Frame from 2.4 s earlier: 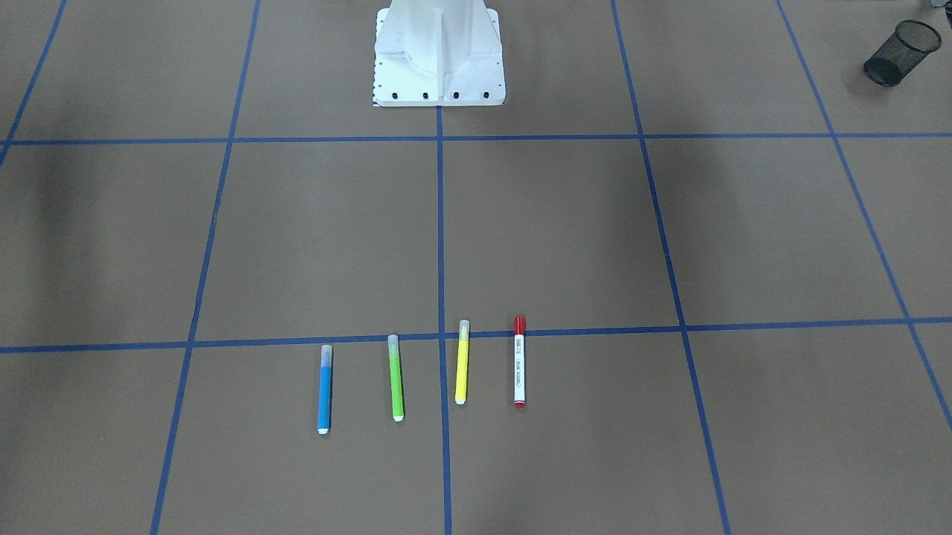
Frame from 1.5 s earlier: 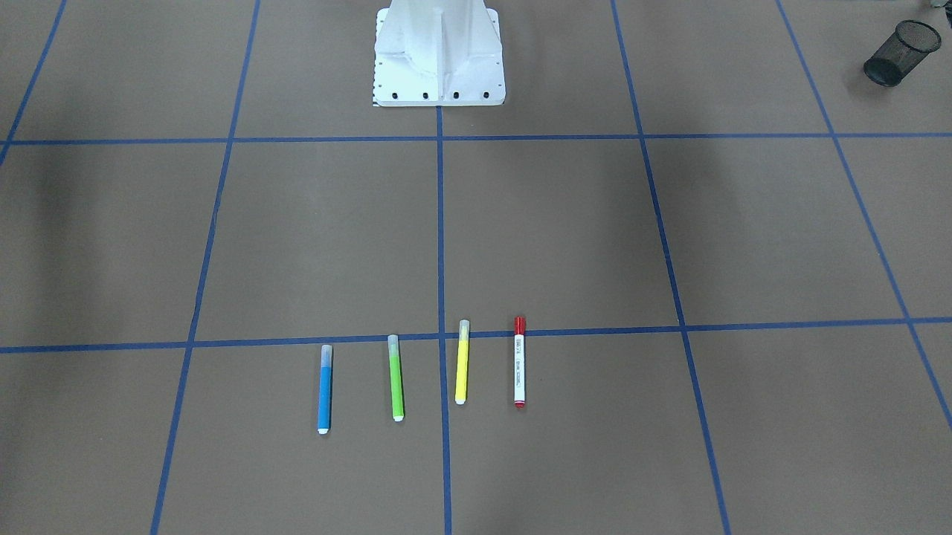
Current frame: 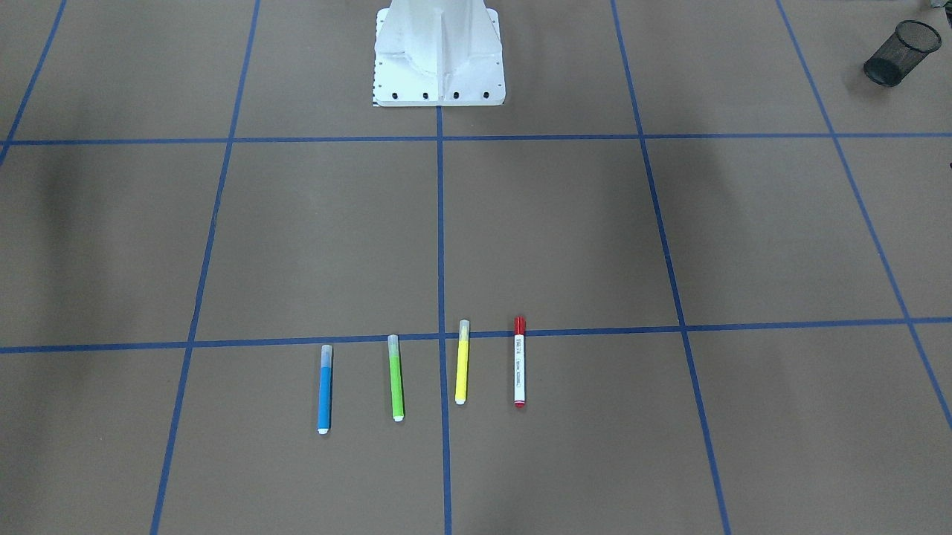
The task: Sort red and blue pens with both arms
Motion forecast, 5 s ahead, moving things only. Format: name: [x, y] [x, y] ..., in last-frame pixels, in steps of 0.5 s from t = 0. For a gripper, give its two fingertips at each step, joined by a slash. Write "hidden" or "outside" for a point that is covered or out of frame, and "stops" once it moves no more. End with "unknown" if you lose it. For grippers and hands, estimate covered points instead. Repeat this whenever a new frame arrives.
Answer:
robot's left gripper: outside/[944, 168] outside/[926, 167] [930, 193]/[874, 179] [798, 247]/[739, 233] [681, 307]/[622, 293] [589, 334]/[533, 324] [551, 358]/[498, 350] [546, 372]/[499, 365] [543, 382]/[498, 375] [536, 383]/[497, 378] [529, 383]/[499, 379]

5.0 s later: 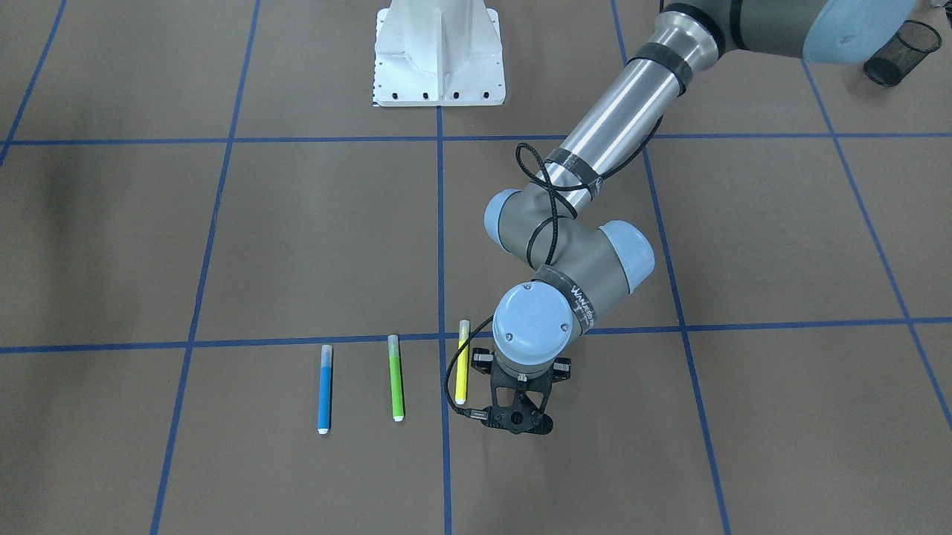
red and white pen: hidden hidden hidden hidden [525, 341] [642, 287] [759, 233] [846, 193] hidden hidden hidden
robot's left gripper: [529, 383]/[499, 379] [526, 381]/[500, 378] [517, 379]/[507, 378] [507, 381]/[497, 380] [504, 365]/[494, 364] [565, 315]/[554, 314] [736, 246]/[726, 246] [886, 191]/[878, 193] outside outside outside
robot's right gripper: outside outside outside outside outside outside outside [16, 261]/outside stops

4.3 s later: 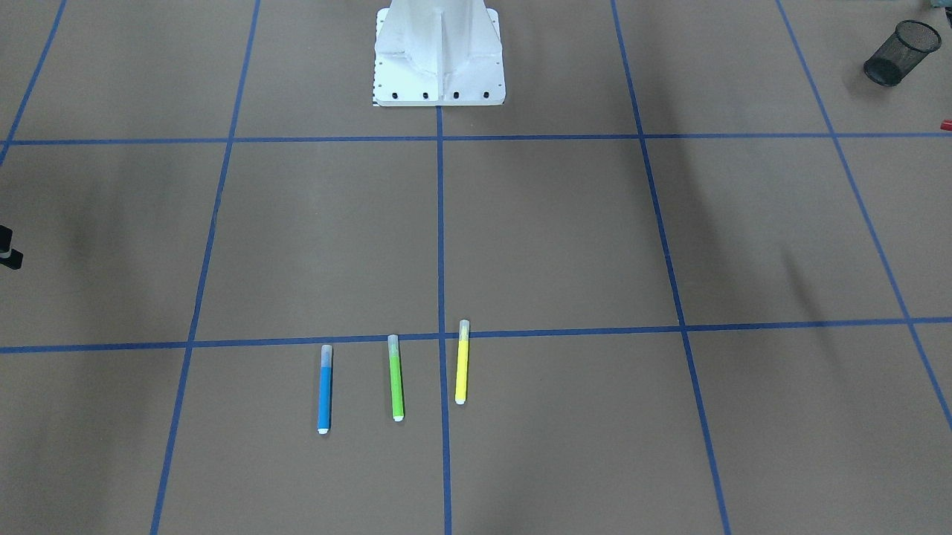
robot's left gripper: outside outside outside outside outside outside/[951, 21] outside/[945, 24] outside outside outside outside/[924, 266]
robot's right gripper: [17, 263]/outside [17, 262]/outside [16, 262]/outside [14, 263]/outside [14, 263]/outside [14, 263]/outside [13, 264]/outside [13, 264]/outside [13, 264]/outside [22, 265]/outside [46, 270]/outside

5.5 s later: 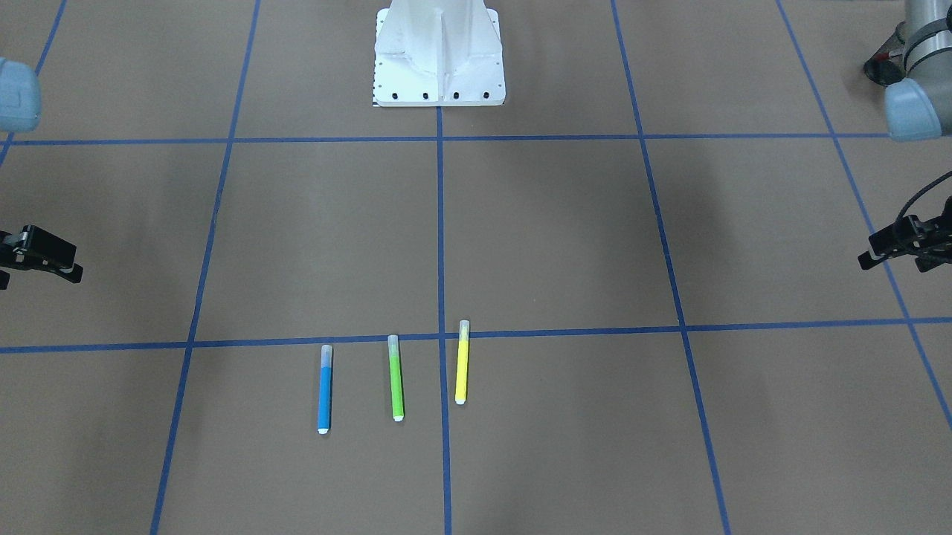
robot's left gripper: [900, 260]/[846, 256] [909, 255]/[852, 239] [917, 240]/[863, 223] [921, 237]/[866, 220] [921, 236]/[867, 219] [921, 235]/[866, 218] [920, 233]/[866, 216] stops
robot's right gripper: [89, 278]/[21, 284] [166, 300]/[101, 300] [260, 355]/[201, 352] [313, 387]/[255, 386] [334, 396]/[283, 396] [339, 391]/[293, 391] [338, 387]/[301, 388] [341, 386]/[307, 387] [341, 385]/[310, 387] stops

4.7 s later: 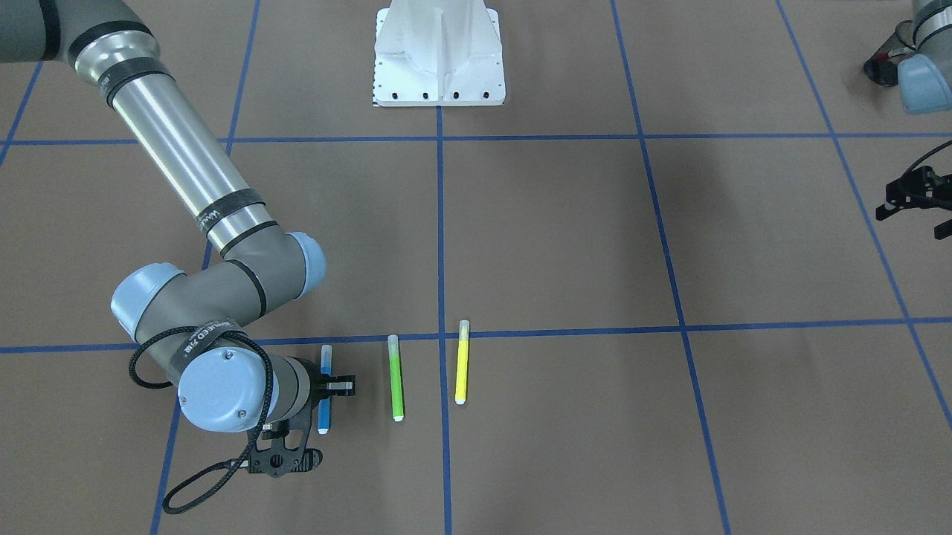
blue pen: [324, 389] [323, 389] [315, 388] [250, 380] [184, 371] [146, 366] hidden hidden hidden hidden hidden
robot's right gripper: [338, 384]/[314, 385] [334, 384]/[317, 385] [335, 386]/[324, 386] [311, 403]/[300, 404] [229, 394]/[217, 394] [102, 338]/[90, 337] outside outside outside outside outside

